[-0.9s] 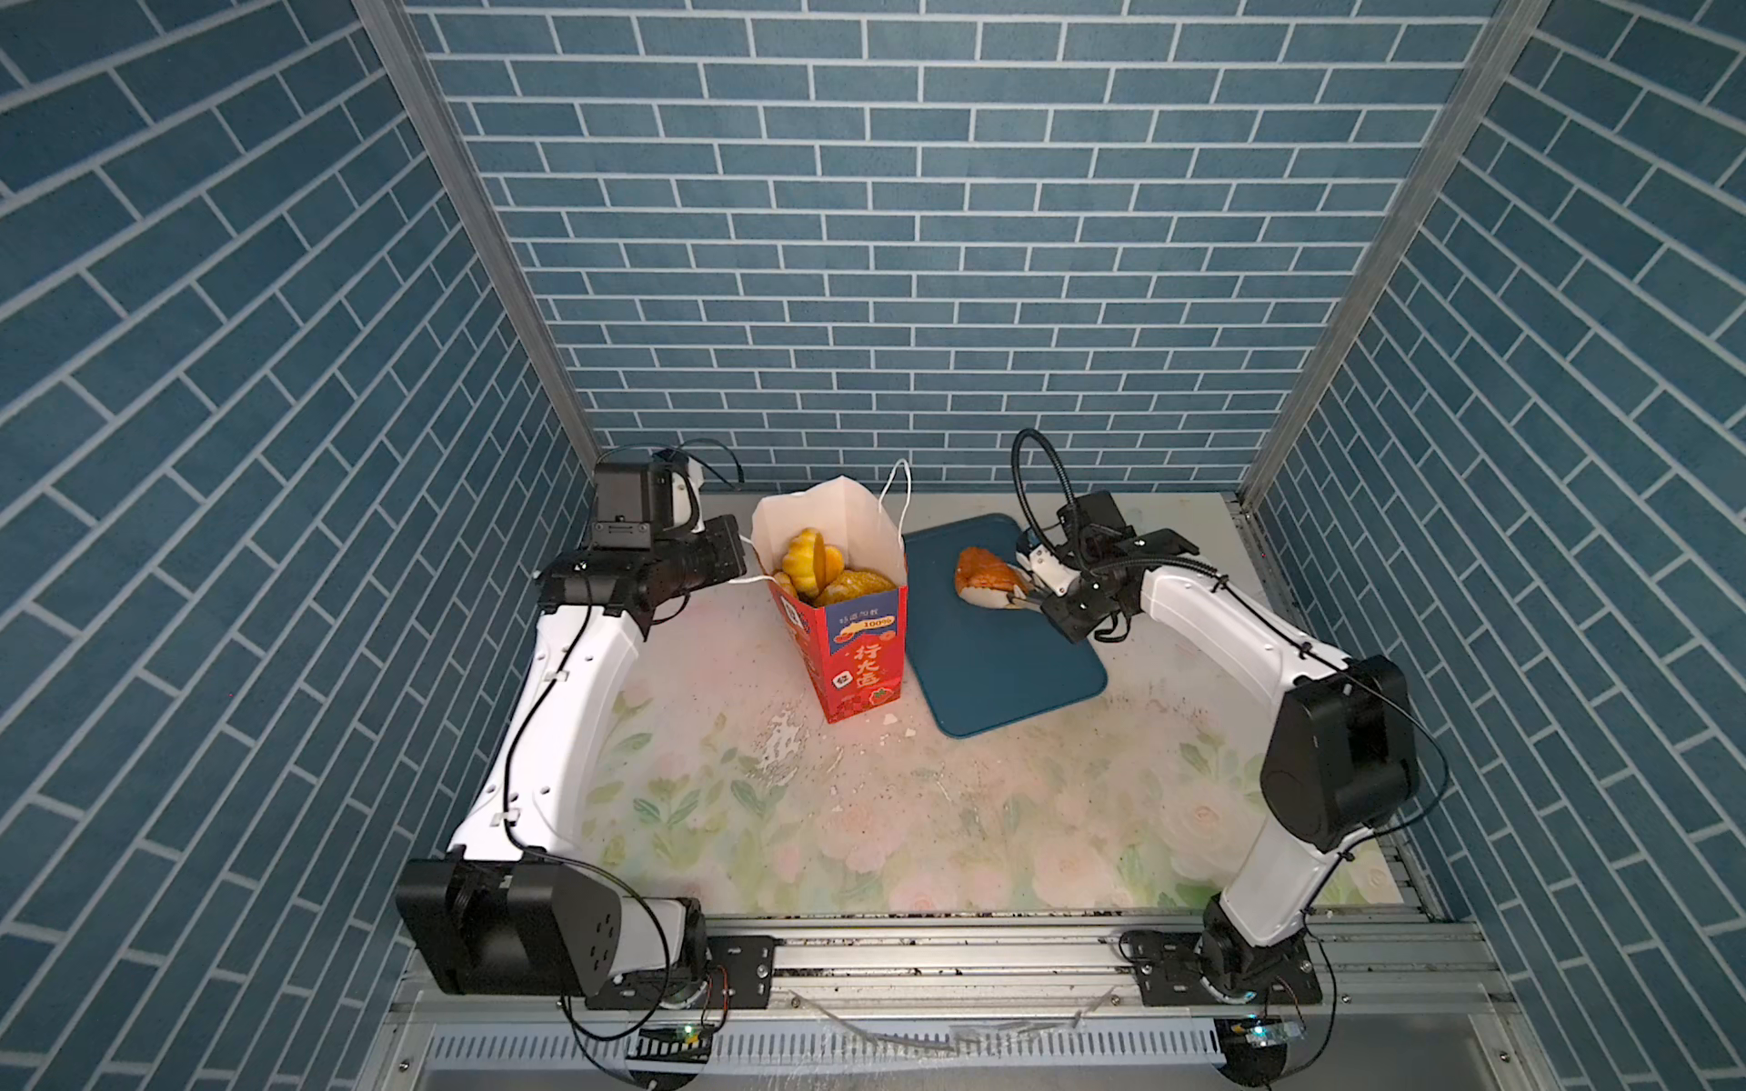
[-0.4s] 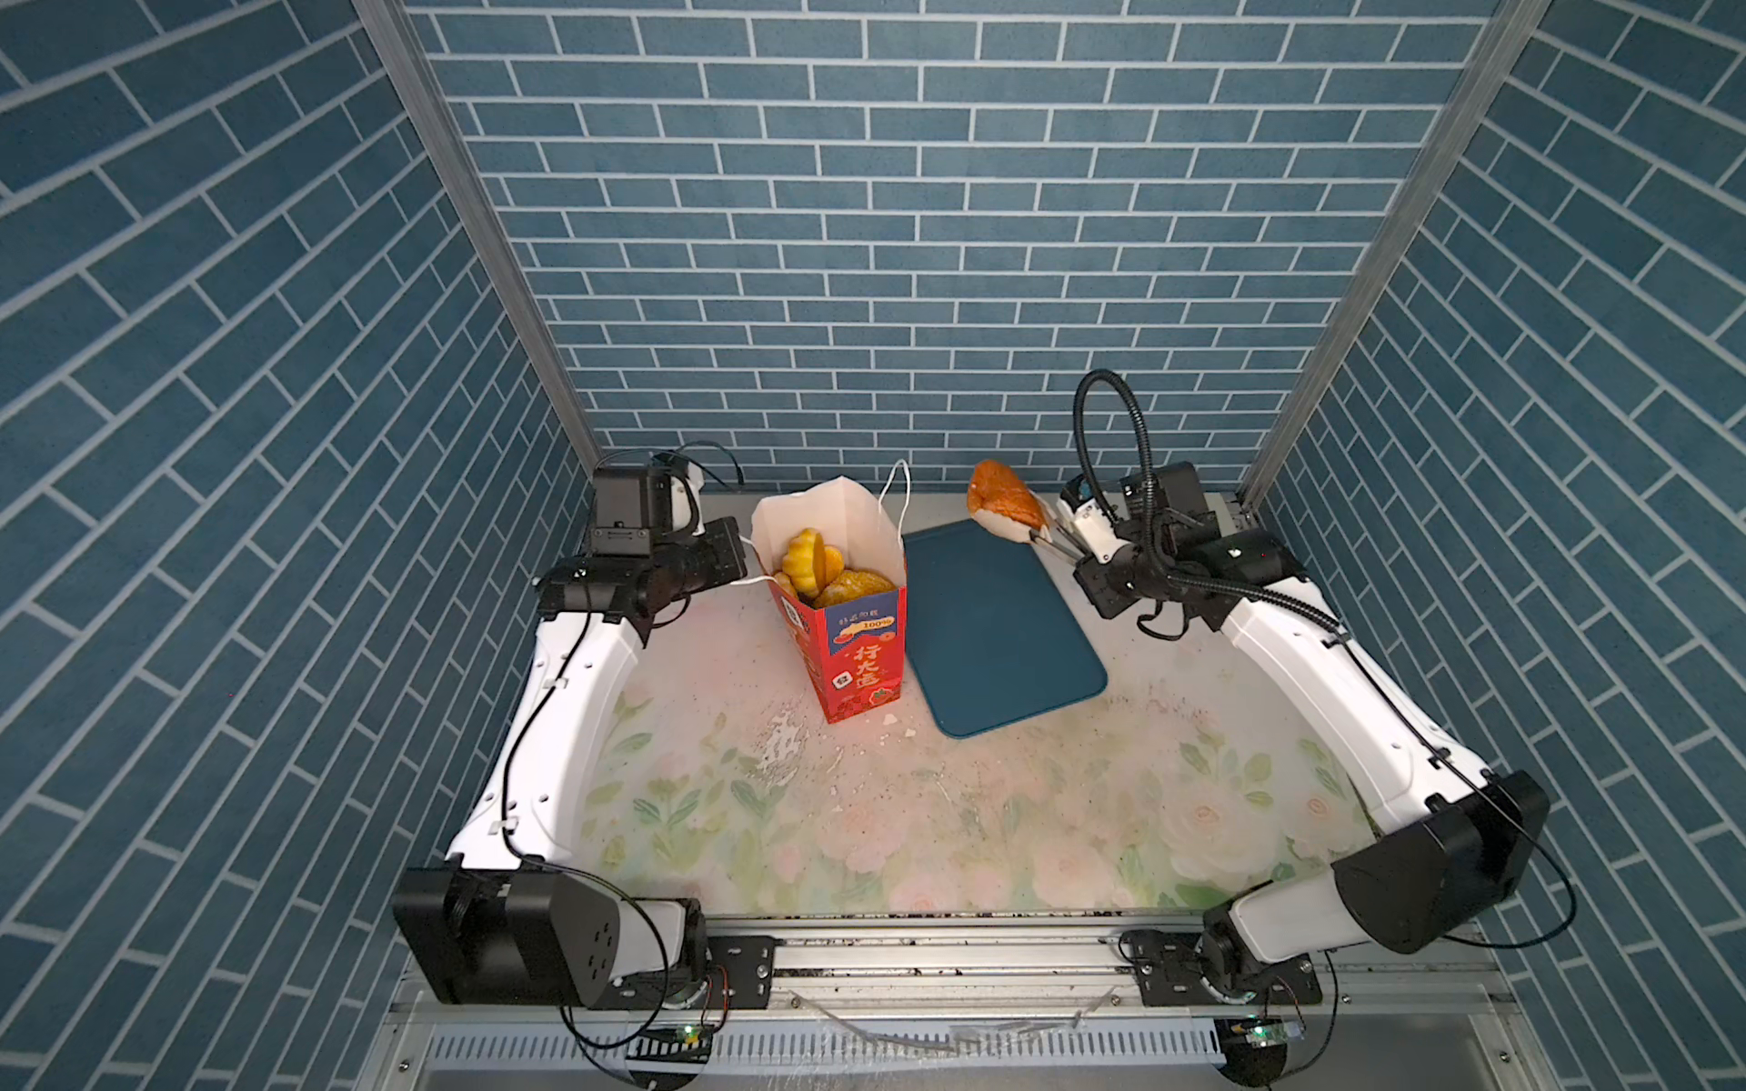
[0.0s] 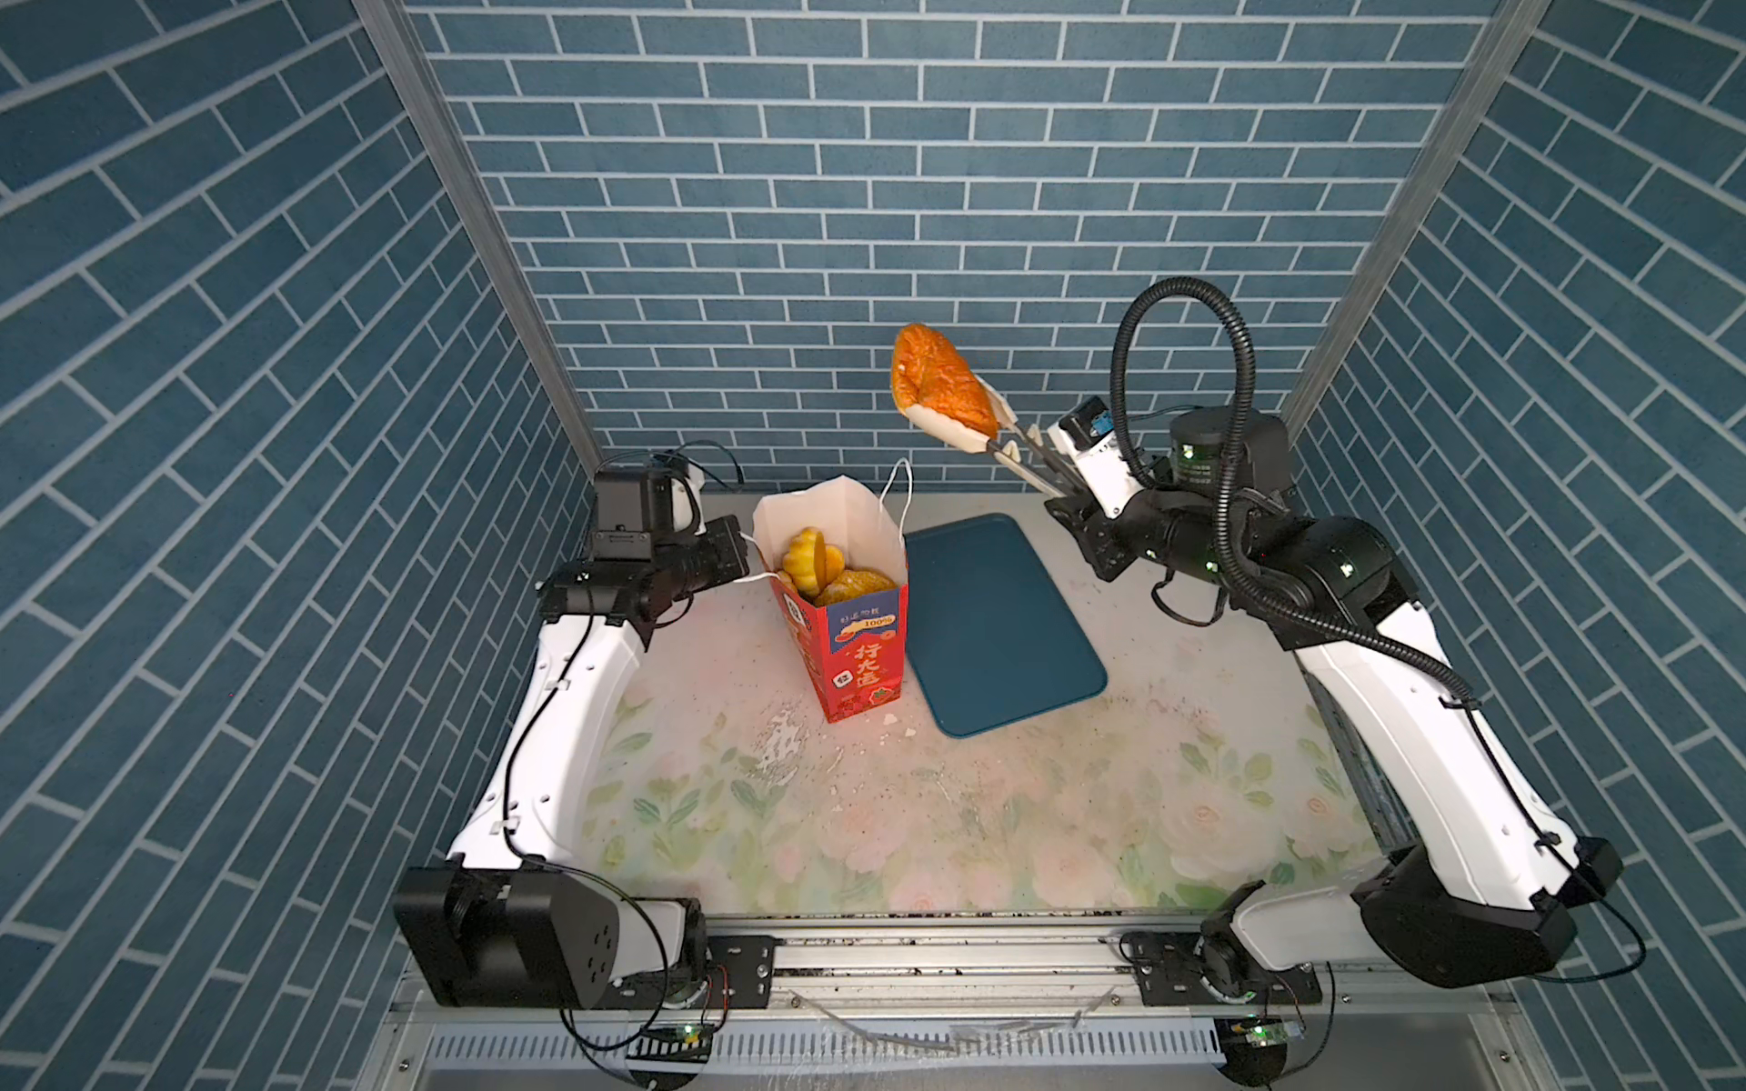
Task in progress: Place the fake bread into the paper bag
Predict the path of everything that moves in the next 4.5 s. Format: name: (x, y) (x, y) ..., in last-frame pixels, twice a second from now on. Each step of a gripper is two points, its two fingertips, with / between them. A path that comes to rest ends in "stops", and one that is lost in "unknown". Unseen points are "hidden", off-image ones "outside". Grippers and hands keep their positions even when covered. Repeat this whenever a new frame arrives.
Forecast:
orange fake bread: (941, 385) (829, 513) (836, 564) stops
metal tongs with white tips: (1004, 447) (895, 548) (894, 562) (937, 515) (1089, 479) (1173, 581) (1162, 608) (1165, 633) stops
robot's left gripper: (744, 544)/(744, 544) (746, 543)/(746, 543) (746, 545)/(746, 545) (745, 545)/(746, 545) (745, 545)/(746, 545) (742, 546)/(742, 546) (691, 534)/(736, 525) (580, 555)/(638, 537) (603, 650)/(653, 630) (663, 678)/(715, 669)
robot's right gripper: (1048, 505)/(1069, 487) (955, 579)/(968, 556) (946, 589)/(963, 556) (972, 544)/(992, 516) (1132, 526)/(1160, 514) (1177, 616)/(1203, 614) (1169, 647)/(1199, 646) (1162, 656)/(1196, 655) (1171, 638)/(1240, 644) (1157, 664)/(1224, 671)

